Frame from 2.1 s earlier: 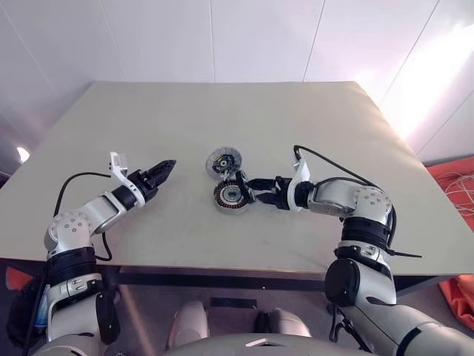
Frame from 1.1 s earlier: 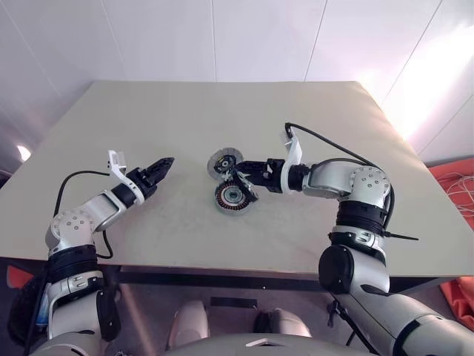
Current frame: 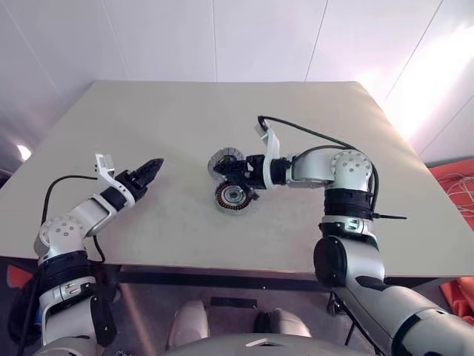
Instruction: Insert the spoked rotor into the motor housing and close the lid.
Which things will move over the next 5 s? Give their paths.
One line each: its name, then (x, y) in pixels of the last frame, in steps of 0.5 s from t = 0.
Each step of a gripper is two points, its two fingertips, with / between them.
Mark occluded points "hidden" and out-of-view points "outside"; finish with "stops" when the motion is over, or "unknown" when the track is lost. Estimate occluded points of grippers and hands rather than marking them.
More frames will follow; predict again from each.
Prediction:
spoked rotor: (245, 187) (245, 187) (245, 187) (245, 187) (243, 192) (238, 194) (234, 194) (232, 194) (230, 194) (225, 194) (221, 189)
round motor housing: (233, 197) (233, 197) (233, 197) (233, 197) (234, 198) (232, 198) (229, 198) (227, 199) (225, 200) (221, 198) (217, 196)
right gripper: (215, 167)/(213, 169) (224, 170)/(223, 172) (229, 153)/(228, 155) (230, 165)/(229, 167) (221, 179)/(220, 181) (212, 181)/(210, 183) (207, 180)/(205, 183) (203, 181)/(202, 183) (200, 181)/(199, 184) (196, 182)/(194, 185) (191, 175)/(190, 177)

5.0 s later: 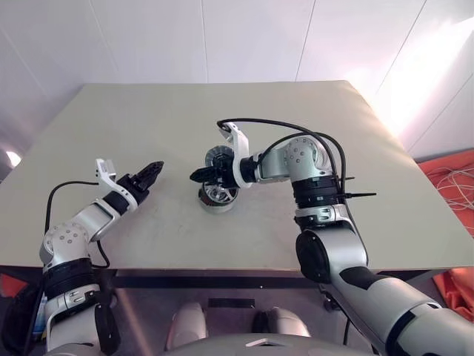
gray motor lid: (222, 162) (224, 168) (227, 167) (230, 166) stops
left gripper: (162, 161)/(164, 163) (162, 161)/(164, 163) (164, 160)/(166, 163) (169, 161)/(169, 163) (178, 163)/(179, 166) (183, 164)/(184, 167) (191, 168)/(192, 171) (196, 168)/(197, 171) (195, 167)/(195, 170) stops
right gripper: (191, 175)/(190, 177) (193, 172)/(192, 174) (202, 162)/(201, 165) (221, 152)/(218, 158) (250, 167)/(240, 188) (240, 177)/(233, 198) (211, 189)/(209, 191) (213, 189)/(210, 191) (219, 185)/(217, 187) (224, 188)/(221, 191) (257, 175)/(256, 188)

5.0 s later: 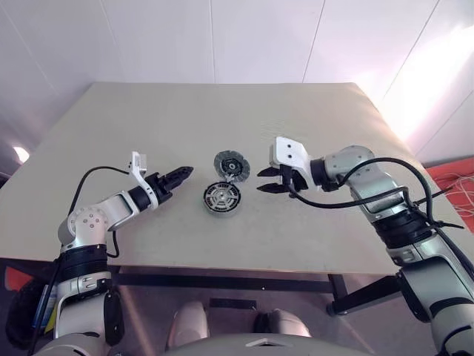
spoked rotor: (222, 197) (221, 197) (220, 197) (219, 196) (216, 194) (217, 191) (229, 188) (238, 195) (230, 199) (226, 200) (222, 201)
round motor housing: (222, 200) (221, 200) (220, 200) (219, 199) (216, 197) (216, 194) (227, 191) (238, 200) (230, 205) (226, 205) (222, 205)
gray motor lid: (232, 166) (231, 166) (230, 165) (229, 165) (224, 164) (234, 163) (245, 159) (262, 177) (264, 195) (258, 195) (251, 194)
right gripper: (257, 175)/(256, 188) (247, 178)/(245, 191) (237, 180)/(235, 193) (235, 180)/(231, 194) (233, 179)/(232, 195) (230, 166)/(240, 197) (242, 163)/(250, 195) (244, 180)/(252, 209) (233, 209)/(232, 214) (214, 195)/(212, 200) (194, 182)/(192, 186)

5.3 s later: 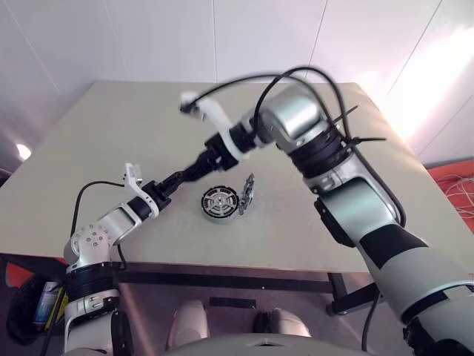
gray motor lid: (247, 194) (245, 193) (240, 191) (227, 195) (222, 199) (222, 200) (221, 200) (221, 200) (218, 202) stops
left gripper: (184, 171)/(185, 174) (191, 169)/(191, 172) (192, 167)/(193, 170) (181, 164)/(182, 167) (169, 153)/(170, 156) (176, 155)/(177, 158) (196, 168)/(196, 171) (196, 170)/(196, 173) (190, 170)/(190, 173) stops
right gripper: (182, 174)/(181, 178) (199, 159)/(198, 162) (224, 174)/(222, 177) (217, 186)/(215, 188) (213, 185)/(211, 187) (220, 166)/(218, 169) (223, 179)/(216, 208) (216, 184)/(205, 211) (213, 185)/(205, 207) stops

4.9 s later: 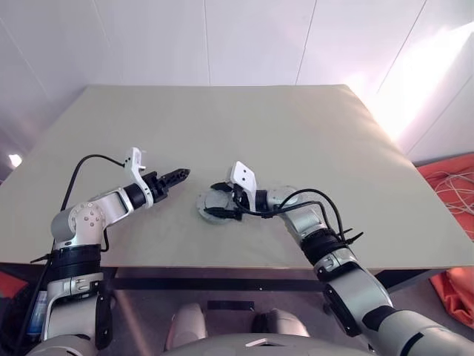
left gripper: (189, 169)/(189, 172) (200, 176)/(200, 179) (213, 183)/(213, 186) (206, 189)/(206, 192) (210, 177)/(210, 180) (218, 188)/(218, 191) (223, 199)/(223, 202) (222, 198)/(222, 201) (222, 198)/(222, 201) (218, 197)/(218, 200) (214, 196)/(214, 199)
right gripper: (210, 187)/(204, 210) (211, 186)/(204, 210) (213, 187)/(205, 211) (211, 188)/(207, 212) (211, 188)/(207, 212) (212, 188)/(207, 212) (218, 187)/(211, 210) (243, 177)/(235, 199) (265, 177)/(257, 193) (244, 187)/(240, 196) (225, 194)/(224, 197)

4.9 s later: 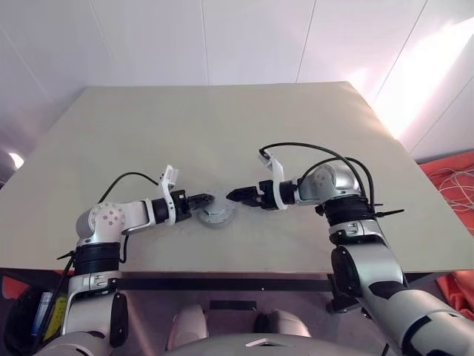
round motor housing: (216, 209) (215, 209) (209, 207) (209, 209) (207, 209) (207, 208) (207, 205) (211, 202) stops
gray motor lid: (216, 205) (215, 205) (207, 203) (207, 204) (204, 204) (204, 202) (204, 200) (207, 198) stops
left gripper: (214, 197)/(214, 200) (212, 194)/(212, 197) (208, 187)/(208, 190) (208, 187)/(208, 190) (206, 184)/(206, 187) (205, 183)/(206, 186) (204, 181)/(205, 184) stops
right gripper: (227, 195)/(226, 197) (215, 192)/(214, 194) (207, 187)/(206, 190) (207, 191)/(206, 194) (211, 192)/(210, 194) (210, 190)/(210, 192) (210, 185)/(209, 188) (213, 184)/(212, 186) (216, 182)/(215, 185) stops

